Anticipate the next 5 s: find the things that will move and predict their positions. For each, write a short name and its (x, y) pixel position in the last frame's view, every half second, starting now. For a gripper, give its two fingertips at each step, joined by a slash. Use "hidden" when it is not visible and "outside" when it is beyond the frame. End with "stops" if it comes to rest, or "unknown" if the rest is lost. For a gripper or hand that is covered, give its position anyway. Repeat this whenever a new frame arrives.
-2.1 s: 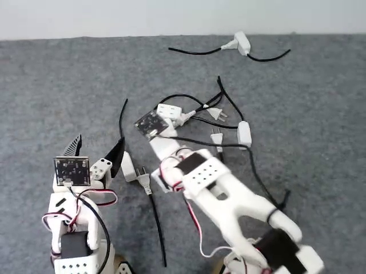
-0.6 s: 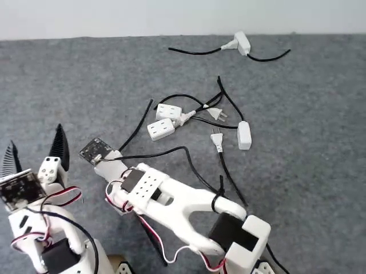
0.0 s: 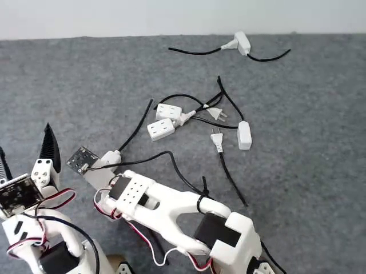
left gripper: (0, 144)/(48, 122) (0, 144)/(48, 122) (15, 142)/(62, 124) (52, 138)/(99, 134) (80, 138)/(125, 147) (93, 136)/(134, 154) (104, 138)/(142, 161) (108, 139)/(146, 163) (77, 144)/(116, 154) (22, 150)/(64, 136) (0, 159)/(38, 132)
right gripper: (112, 191)/(126, 178) (117, 193)/(126, 184) (135, 179)/(141, 172) (157, 159)/(163, 152) (155, 160)/(160, 152) (151, 158)/(156, 150) (152, 159)/(157, 151) (152, 160)/(157, 152) (137, 155)/(142, 148) (113, 148)/(119, 141) (100, 147)/(106, 140)

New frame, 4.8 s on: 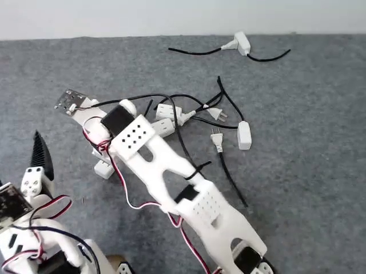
white plug with straight black cord: hidden hidden (123, 156) (125, 151) (130, 149) (134, 152) hidden (153, 224) stops
left gripper: (0, 156)/(37, 130) (0, 162)/(40, 136) (0, 165)/(43, 140) (3, 159)/(49, 136) (17, 148)/(64, 131) (39, 145)/(82, 137) (46, 147)/(88, 140) (42, 150)/(85, 138) (22, 155)/(65, 138) (11, 161)/(53, 139) (22, 159)/(63, 138)
right gripper: (101, 144)/(108, 138) (98, 151)/(105, 144) (97, 152)/(104, 145) (97, 143)/(104, 137) (92, 138)/(99, 132) (87, 140)/(96, 129) (94, 137)/(109, 122) (108, 143)/(126, 127) (99, 150)/(117, 135) (97, 157)/(114, 144) (99, 134)/(117, 119)

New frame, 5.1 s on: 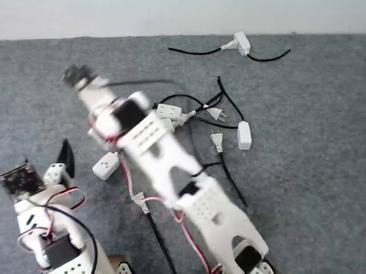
white socket with black cord: (239, 119) hidden hidden (239, 117) (239, 114) (230, 114) (208, 117) (181, 149) (176, 174) stops
white plug with curved black cord: (201, 107) (201, 107) (201, 107) (201, 107) (201, 107) (194, 109) (179, 114) (170, 119) stops
left gripper: (26, 159)/(66, 138) (33, 154)/(75, 138) (41, 150)/(83, 139) (45, 150)/(88, 139) stops
right gripper: (99, 127)/(118, 112) (171, 126)/(192, 116) (225, 125)/(248, 121) (239, 125)/(261, 124) (238, 126)/(255, 124) (229, 125)/(243, 122) (207, 125)/(220, 120) (185, 159)/(197, 150) (184, 188)/(195, 175) (177, 174)/(192, 159) (179, 151)/(191, 132)

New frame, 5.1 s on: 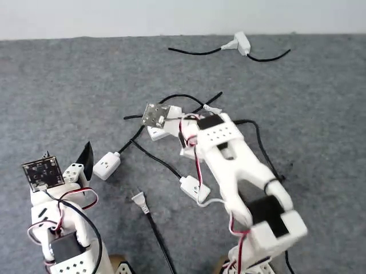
white plug with curved black cord: (169, 120) (169, 120) (169, 123) (169, 123) (169, 123) (166, 128) (152, 111) (121, 98) (98, 93) (96, 116) (121, 122)
white socket with black cord: (182, 126) (182, 126) (181, 127) (180, 129) (180, 129) (176, 139) (176, 139) (176, 139) hidden hidden hidden
white socket with short black cord: (181, 109) (181, 109) (180, 111) (180, 113) (180, 114) (180, 125) (180, 126) hidden hidden (180, 126) (180, 126)
white plug with arched black cord: (197, 106) (197, 106) (197, 106) (197, 106) (197, 106) (197, 113) hidden hidden hidden hidden (197, 119)
white plug with straight black cord: (225, 162) (225, 162) (225, 162) (225, 162) (225, 162) (228, 174) (229, 175) hidden hidden hidden hidden
left gripper: (47, 151)/(89, 141) (47, 151)/(89, 141) (47, 151)/(89, 141) (47, 151)/(89, 141) (47, 151)/(89, 142) (54, 150)/(95, 142) (59, 148)/(102, 142) (91, 130)/(136, 143) (108, 123)/(153, 154) (105, 128)/(146, 160) (103, 132)/(127, 146)
right gripper: (181, 146)/(190, 127) (177, 133)/(184, 115) (179, 131)/(184, 118) (179, 128)/(183, 119) (180, 127)/(182, 119) (169, 133)/(172, 126) (153, 116)/(157, 108) (134, 113)/(138, 104) (118, 111)/(123, 102) (110, 131)/(114, 122) (112, 143)/(116, 134)

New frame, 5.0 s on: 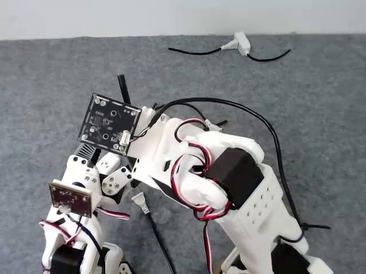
white socket with black cord: hidden hidden hidden hidden (177, 176) (177, 176) (177, 176) (177, 176) (177, 176) (169, 179) (167, 178)
white plug with curved black cord: (121, 122) (121, 124) (141, 123) (158, 195) (165, 164) (165, 164) (165, 164) (165, 164) (164, 164) (157, 163) (155, 160)
left gripper: (103, 132)/(127, 146) (102, 131)/(123, 143) (90, 120)/(139, 144) (87, 122)/(135, 143) (69, 128)/(116, 134) (47, 134)/(93, 124) (49, 134)/(94, 124) stops
right gripper: (112, 143)/(116, 134) (112, 143)/(117, 133) (127, 140)/(138, 115) (129, 142)/(144, 119) (137, 142)/(158, 127) (139, 148)/(162, 142) (142, 150)/(165, 146) (146, 150)/(170, 151) (149, 156)/(171, 158) (149, 156)/(170, 158) (144, 151)/(166, 153)

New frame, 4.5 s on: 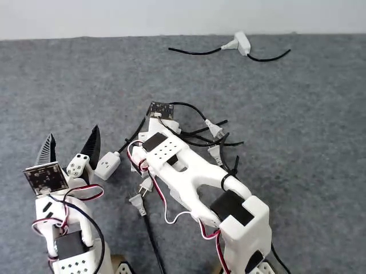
white plug with curved black cord: (157, 163) (155, 160) (153, 157) (150, 157) (148, 157) (143, 154) (138, 144) (134, 111) (132, 89) (131, 75) (134, 87)
left gripper: (51, 134)/(97, 124) (51, 133)/(97, 124) (51, 132)/(97, 123) (48, 132)/(94, 122) (46, 132)/(92, 122) (46, 132)/(92, 122) (50, 132)/(96, 123) (69, 130)/(115, 128) (93, 128)/(136, 137) (119, 125)/(158, 151) (116, 123)/(157, 149)
right gripper: (149, 156)/(170, 158) (144, 151)/(166, 153) (140, 146)/(162, 148) (134, 158)/(156, 158) (132, 168)/(150, 167) (134, 168)/(143, 168) (133, 159)/(142, 157) (136, 135)/(146, 130) (138, 120)/(149, 113) (137, 111)/(150, 103) (141, 119)/(154, 111)

